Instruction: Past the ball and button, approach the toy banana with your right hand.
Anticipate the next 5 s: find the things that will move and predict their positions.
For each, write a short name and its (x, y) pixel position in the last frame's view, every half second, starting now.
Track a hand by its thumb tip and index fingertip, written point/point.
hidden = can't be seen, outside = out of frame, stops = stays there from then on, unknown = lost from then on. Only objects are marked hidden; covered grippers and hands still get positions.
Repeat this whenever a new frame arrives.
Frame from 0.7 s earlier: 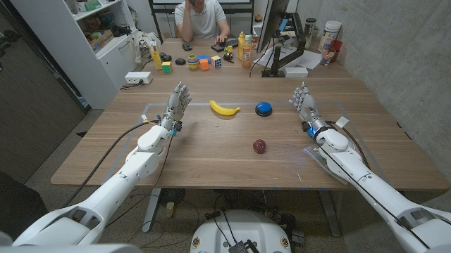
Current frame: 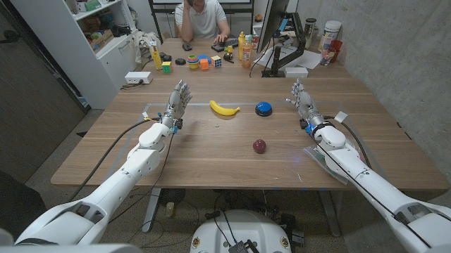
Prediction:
right robot hand: (287, 100)/(297, 79) (271, 89)/(283, 72) (256, 78)/(268, 65) (241, 71)/(252, 61) (225, 79)/(233, 65) (209, 88)/(214, 69) (207, 95)/(212, 75) (209, 101)/(214, 81) (211, 106)/(217, 88) (213, 111)/(216, 95) (214, 114)/(218, 98)

